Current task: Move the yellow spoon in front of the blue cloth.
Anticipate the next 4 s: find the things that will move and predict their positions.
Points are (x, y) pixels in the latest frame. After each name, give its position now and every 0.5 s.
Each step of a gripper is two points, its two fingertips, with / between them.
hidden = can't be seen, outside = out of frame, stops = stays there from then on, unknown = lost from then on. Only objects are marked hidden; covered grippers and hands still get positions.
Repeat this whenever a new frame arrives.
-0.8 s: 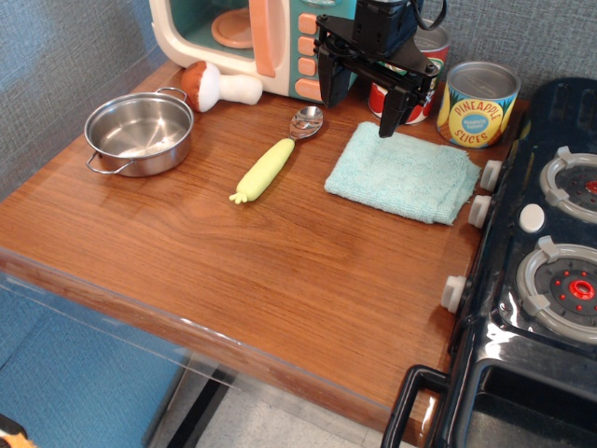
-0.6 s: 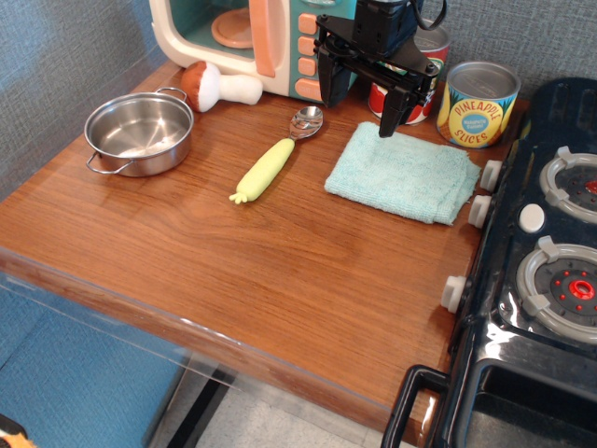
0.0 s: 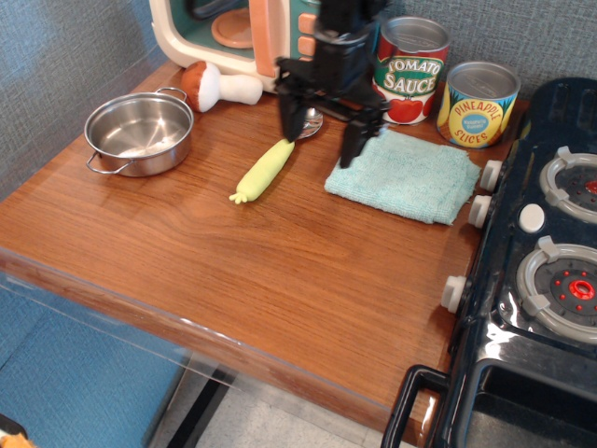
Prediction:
spoon with yellow handle: (277, 156) (277, 156) (276, 156) (277, 157) (283, 150) (318, 205) (353, 260) (347, 274) (342, 288)
black robot gripper: (291, 141)/(345, 168) (255, 155)/(310, 174) (245, 169)/(300, 186) (247, 174)/(285, 185) (257, 168)/(289, 179) (288, 225)/(323, 240) (318, 283)/(356, 301) (312, 290)/(363, 312) (306, 297)/(369, 323)

